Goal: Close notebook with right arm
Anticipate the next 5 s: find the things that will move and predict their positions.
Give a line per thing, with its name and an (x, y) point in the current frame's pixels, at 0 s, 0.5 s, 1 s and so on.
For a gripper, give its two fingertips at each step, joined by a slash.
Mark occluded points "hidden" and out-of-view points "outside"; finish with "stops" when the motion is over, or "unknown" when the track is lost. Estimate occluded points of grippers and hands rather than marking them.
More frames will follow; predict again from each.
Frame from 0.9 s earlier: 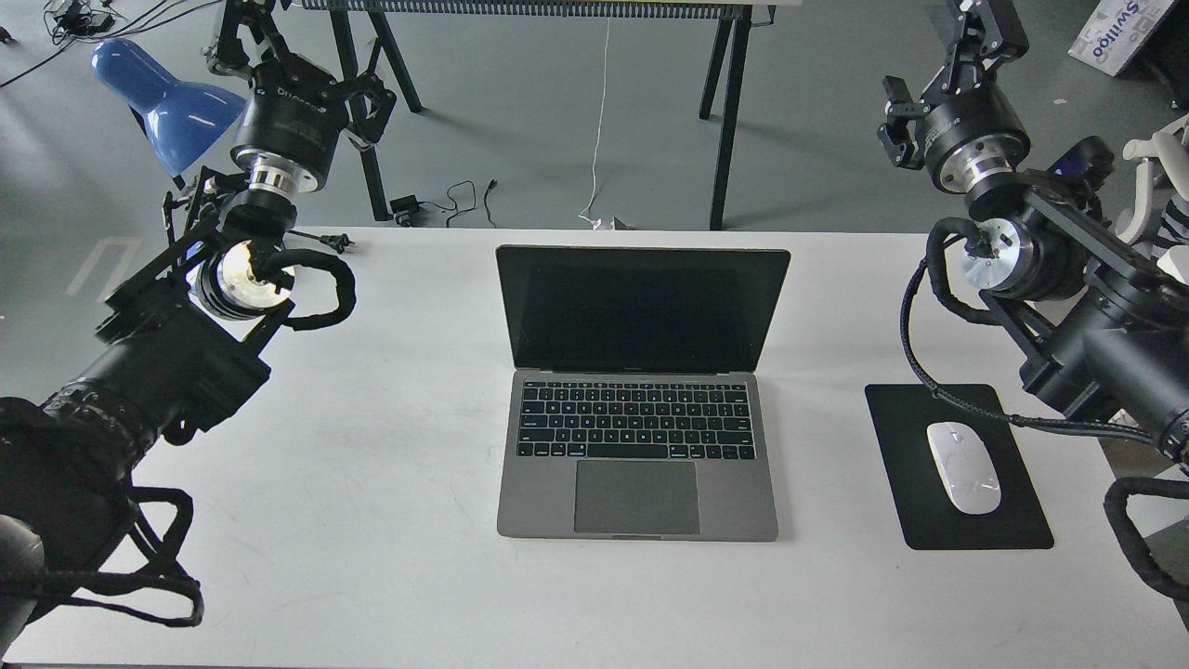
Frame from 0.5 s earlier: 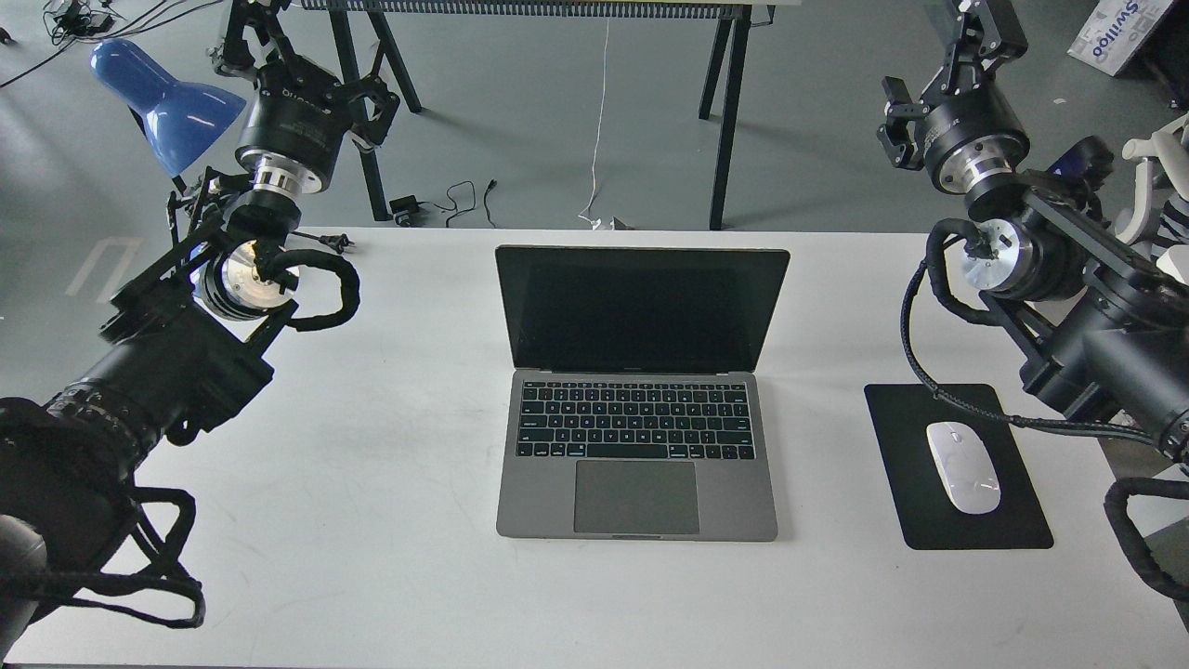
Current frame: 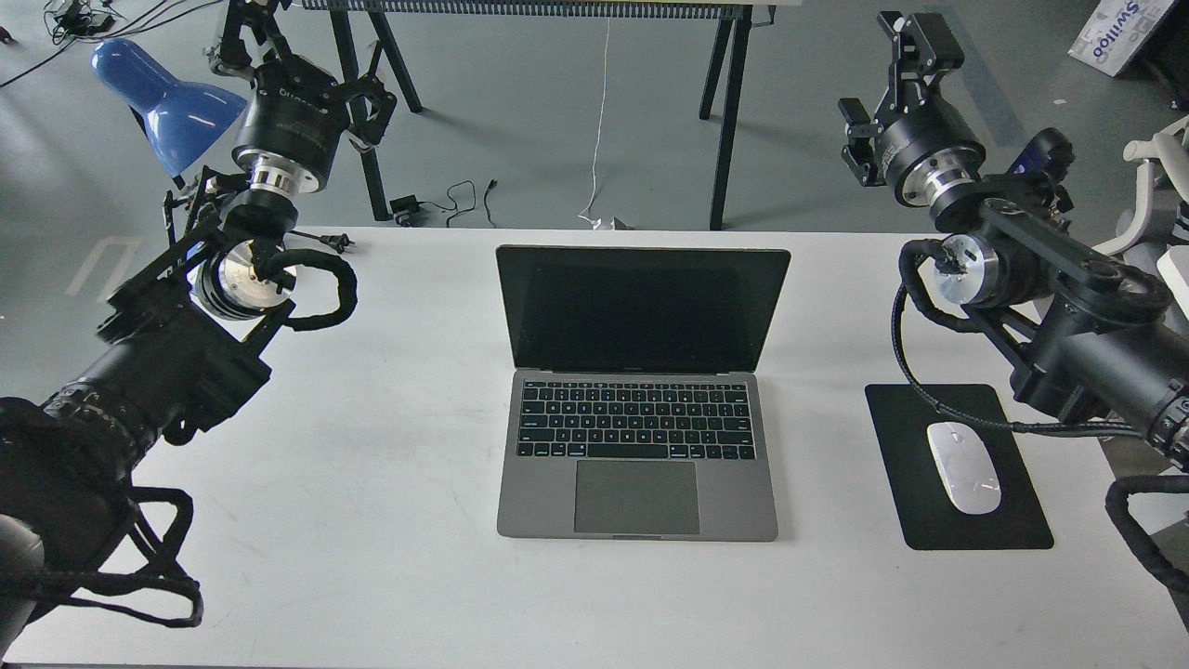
grey laptop: (639, 392) (639, 392) (639, 395) (639, 399) (639, 409) (639, 422) (638, 447) stops
robot's right gripper: (878, 16)/(843, 96) (755, 48)/(762, 120) (707, 124)/(732, 183) (670, 166)/(701, 219) (674, 211)/(712, 258) (679, 251)/(721, 289) (666, 317)/(713, 345) (645, 396)/(697, 409) (631, 449)/(685, 449) (641, 475)/(695, 467) (654, 493)/(707, 475)

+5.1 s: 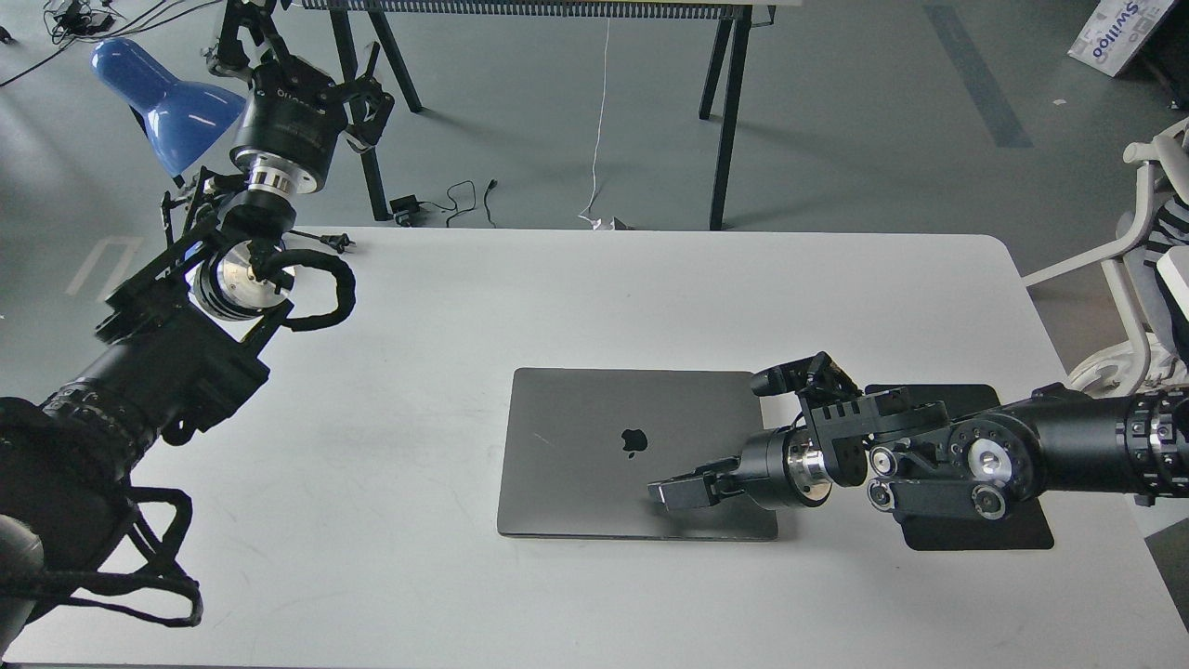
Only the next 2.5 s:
robot's right gripper: (654, 494)/(707, 475) (642, 423)/(695, 413) (646, 156)/(686, 195) (784, 15)/(780, 94) (839, 12)/(812, 94) (849, 9)/(818, 91)

